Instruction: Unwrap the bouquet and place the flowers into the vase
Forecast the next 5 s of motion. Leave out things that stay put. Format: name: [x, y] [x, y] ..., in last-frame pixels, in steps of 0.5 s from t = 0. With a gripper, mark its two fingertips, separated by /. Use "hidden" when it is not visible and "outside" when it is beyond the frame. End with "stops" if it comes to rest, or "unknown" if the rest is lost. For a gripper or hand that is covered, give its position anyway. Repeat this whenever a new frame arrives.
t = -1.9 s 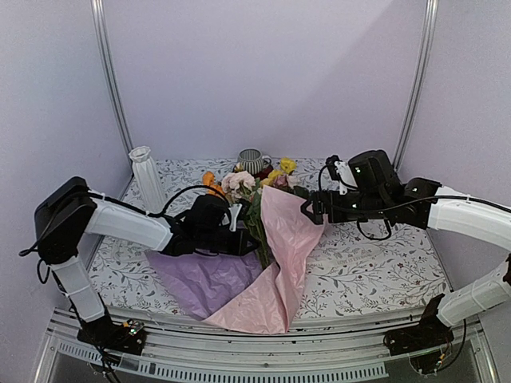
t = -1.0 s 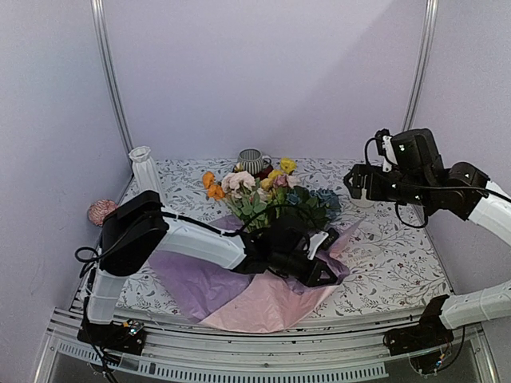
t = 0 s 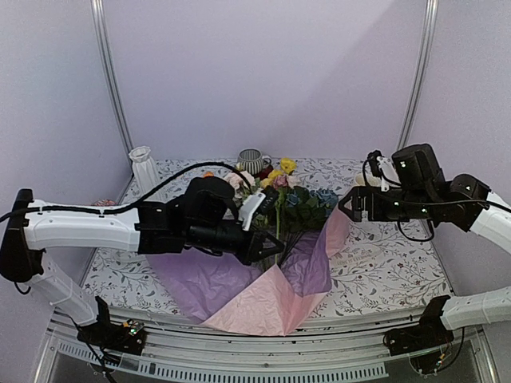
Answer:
purple and pink wrapping paper: [250, 272] [250, 272] [251, 273] [257, 274] [267, 274] [269, 275] stops
robot's left gripper: [283, 247]/[283, 247] [219, 238]/[219, 238] [209, 250]/[209, 250] [208, 252]/[208, 252] [207, 250]/[207, 250] [205, 248]/[206, 248] [213, 228]/[213, 228] [223, 250]/[223, 250] [216, 250]/[216, 250] [216, 238]/[216, 238] [210, 238]/[210, 238]
robot's right gripper: [340, 205]/[369, 207] [323, 208]/[348, 215] [335, 206]/[342, 208] [370, 227]/[371, 227] [395, 248]/[397, 248] [393, 241]/[417, 252] [334, 223]/[351, 227] [306, 256]/[307, 257] [319, 263]/[320, 264] [333, 247]/[333, 247] [349, 250]/[349, 250]

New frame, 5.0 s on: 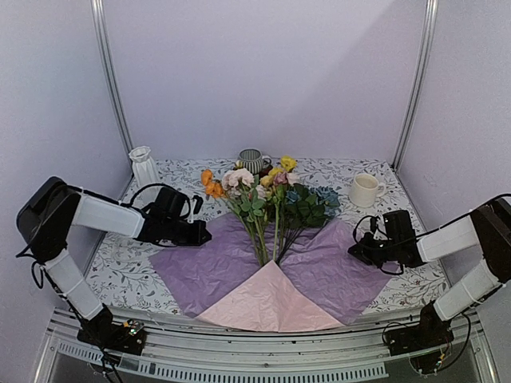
purple and pink wrapping paper: [271, 272] [271, 272] [272, 276] [272, 280] [272, 283] [272, 285] stops
robot's left gripper: [211, 237]/[211, 237] [223, 267]/[223, 267] [239, 306]/[239, 306] [228, 330]/[228, 330] [212, 341]/[212, 341] [212, 302]/[212, 302] [225, 254]/[232, 256] [239, 244]/[253, 243] [254, 238]/[261, 237] [258, 237]/[264, 235] [259, 235]/[264, 233]
robot's right gripper: [349, 250]/[350, 251] [326, 256]/[327, 256] [313, 262]/[314, 262] [300, 268]/[300, 268] [283, 325]/[283, 325] [292, 345]/[293, 344] [273, 280]/[276, 279] [285, 248]/[288, 247] [293, 235]/[296, 234] [295, 233]/[298, 232] [299, 231]/[302, 231]

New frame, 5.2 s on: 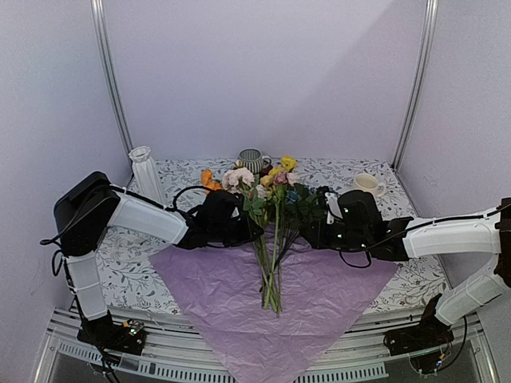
pale peach flower stem: [248, 208] [243, 198] [231, 177] [229, 175] [234, 173] [200, 137] [162, 98] [116, 60] [85, 39] [92, 50] [108, 82]
robot's left gripper: [257, 232]/[261, 231] [251, 229]/[252, 229] [238, 212]/[239, 212] [244, 220]/[245, 220] [248, 218]/[248, 218] [249, 186]/[250, 186] [209, 158]/[210, 158] [131, 101]/[132, 100] [107, 81]/[108, 81] [111, 82]/[112, 81] [130, 119]/[130, 119]
robot's right gripper: [301, 231]/[303, 231] [305, 231]/[308, 231] [301, 232]/[304, 232] [260, 251]/[265, 250] [250, 252]/[251, 252] [258, 264]/[258, 264] [267, 237]/[268, 237] [288, 215]/[289, 214] [291, 213]/[292, 212] [296, 221]/[297, 220] [296, 220]/[297, 219]

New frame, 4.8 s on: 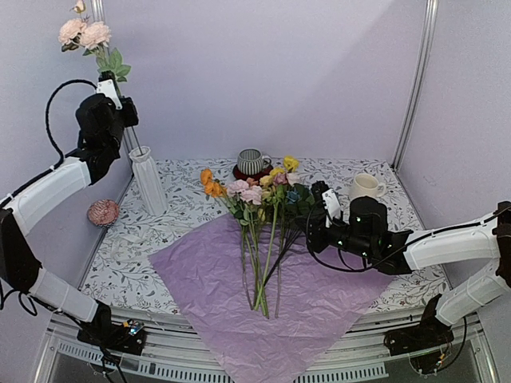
pale peach flower stem: [102, 64] [115, 105] [114, 128] [108, 134] stops
robot's left gripper: [122, 99]/[122, 99] [132, 135]/[133, 135] [121, 147]/[142, 142] [120, 160]/[142, 152] [154, 209]/[170, 203] [216, 236]/[228, 235] [245, 243]/[254, 242] [253, 245]/[259, 244] stops

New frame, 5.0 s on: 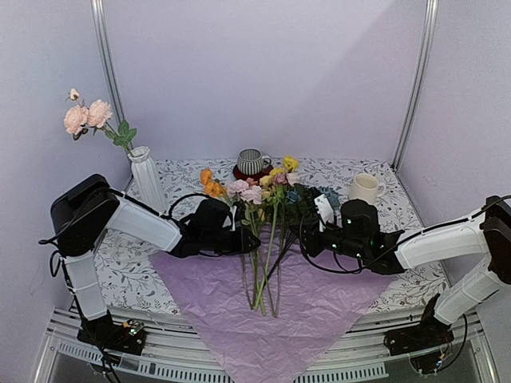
pink flower stem: [252, 219] [254, 211] [257, 203] [251, 216] [247, 221] [247, 221] [210, 168] [162, 98] [142, 69] [146, 56] [148, 48]
robot's left gripper: [253, 245]/[260, 243] [255, 244]/[258, 243] [255, 231]/[257, 231] [250, 235]/[252, 234] [242, 248]/[251, 247] [249, 255]/[253, 255] [241, 229]/[242, 228] [179, 156]/[180, 155] [142, 90]/[143, 90] [139, 85]/[140, 85] [142, 93]/[143, 94]

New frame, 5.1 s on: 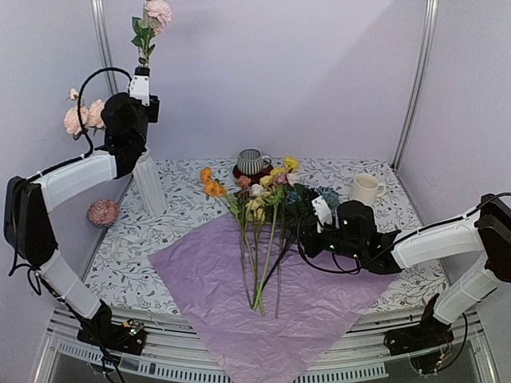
pale peach flower stem: [107, 134] [107, 134] [107, 134] [107, 134] [106, 134] [106, 134] [112, 138] [127, 144] [120, 161] [122, 153] [124, 149]
pink flower stem: [148, 48] [146, 46] [147, 70] [142, 94] [146, 111] [143, 122] [151, 132] [194, 172] [174, 193] [174, 187] [169, 193]
robot's left gripper: [141, 91]/[142, 91] [135, 78]/[136, 77] [141, 114]/[142, 114] [133, 137]/[143, 135] [130, 142]/[146, 137] [138, 150]/[152, 146] [141, 159]/[155, 152] [173, 183]/[188, 180] [150, 194]/[166, 188] [150, 185]/[166, 180] [150, 180]/[166, 176]
robot's right gripper: [291, 228]/[293, 227] [291, 228]/[293, 227] [291, 228]/[293, 227] [291, 228]/[293, 227] [290, 229]/[292, 227] [290, 228]/[292, 227] [289, 229]/[291, 228] [286, 229]/[288, 228] [286, 228]/[288, 227] [279, 223]/[282, 221] [239, 179]/[244, 177]

